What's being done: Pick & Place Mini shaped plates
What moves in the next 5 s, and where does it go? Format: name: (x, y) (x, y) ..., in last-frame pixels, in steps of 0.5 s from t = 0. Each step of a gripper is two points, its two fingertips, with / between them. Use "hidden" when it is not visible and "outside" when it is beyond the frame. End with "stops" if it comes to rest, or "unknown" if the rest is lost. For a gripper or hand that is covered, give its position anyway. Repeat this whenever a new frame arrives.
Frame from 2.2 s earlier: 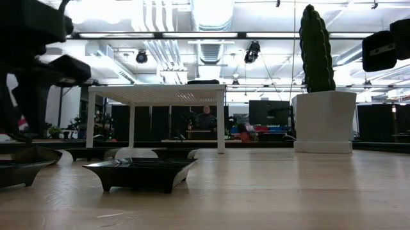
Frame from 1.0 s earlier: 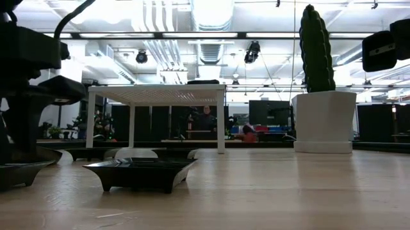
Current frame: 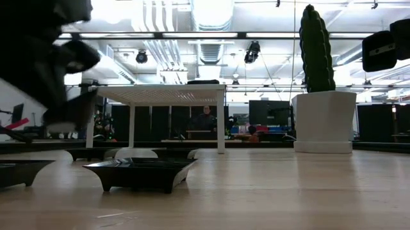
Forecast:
dark oval mini plate: (70, 111) (130, 80) (180, 55) (188, 62) (193, 76) (196, 78) (196, 79) stops
robot's left gripper: (67, 112)/(67, 112) (154, 57)/(154, 57) (183, 51)/(183, 51) (190, 63)/(190, 63) (194, 73)/(194, 73) (197, 77)/(197, 77) (195, 77)/(195, 77) (195, 76)/(196, 77) (192, 61)/(193, 62) (182, 69)/(184, 70) (184, 72)/(185, 74)

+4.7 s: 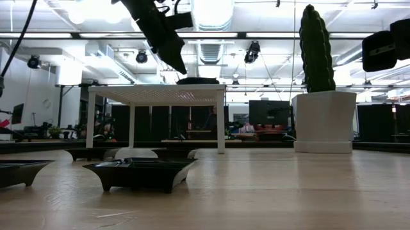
robot's left gripper: (183, 70)/(184, 72) (181, 75)/(183, 77) (183, 71)/(185, 72) (182, 74)/(184, 76) (182, 76)/(184, 78) (181, 64)/(183, 66) (147, 68)/(147, 68) (72, 51)/(67, 45) outside outside outside

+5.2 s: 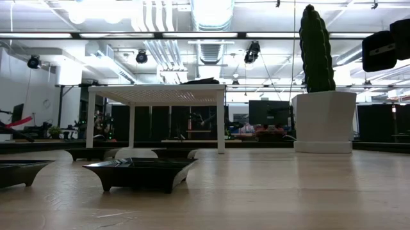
dark oval mini plate: hidden hidden hidden hidden hidden hidden hidden hidden (184, 61) (198, 42) (195, 61)
robot's left gripper: outside outside outside outside outside outside outside (144, 50)/(144, 50) (181, 63)/(181, 63) (195, 44)/(195, 44) (191, 63)/(191, 63)

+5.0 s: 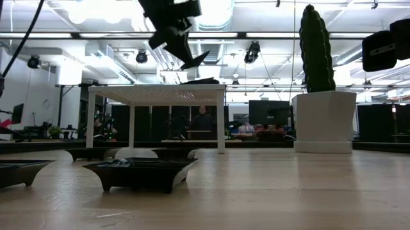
dark oval mini plate: (195, 61) (194, 66) (193, 70) (192, 75) (194, 80) stops
robot's left gripper: (191, 63)/(191, 63) (191, 70)/(191, 70) (191, 71)/(191, 72) (189, 74)/(189, 74) (190, 72)/(190, 74) (182, 73)/(182, 76) (179, 75)/(179, 79) (166, 66)/(165, 69) (140, 66)/(138, 67) (112, 102)/(107, 105) (101, 124)/(96, 128)

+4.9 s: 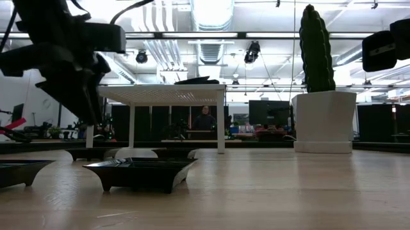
black square footed mini plate: (92, 154) (92, 154) (92, 154) (92, 154) (92, 154) (92, 154) (101, 131) (110, 108) (122, 97) (133, 86) (141, 78)
robot's left gripper: (101, 121)/(97, 125) (91, 141)/(85, 145) (91, 146)/(86, 150) (92, 149)/(85, 154) (91, 150)/(87, 154) (92, 152)/(90, 153) (98, 143)/(98, 143) (111, 101)/(111, 101) (129, 50)/(129, 50) (138, 53)/(138, 53) (143, 75)/(143, 75)

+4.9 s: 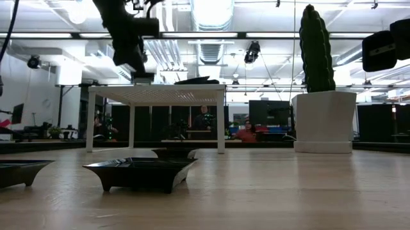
black square footed mini plate: (142, 77) (138, 82) (133, 86) hidden hidden hidden hidden hidden hidden hidden hidden
robot's left gripper: (144, 70)/(144, 70) (143, 81)/(143, 81) (138, 86)/(138, 86) (145, 78)/(145, 78) (146, 76)/(146, 79) (152, 64)/(152, 67) (173, 55)/(172, 57) (181, 88)/(179, 92) (179, 133)/(177, 139) (176, 148)/(173, 156) (175, 150)/(173, 158)

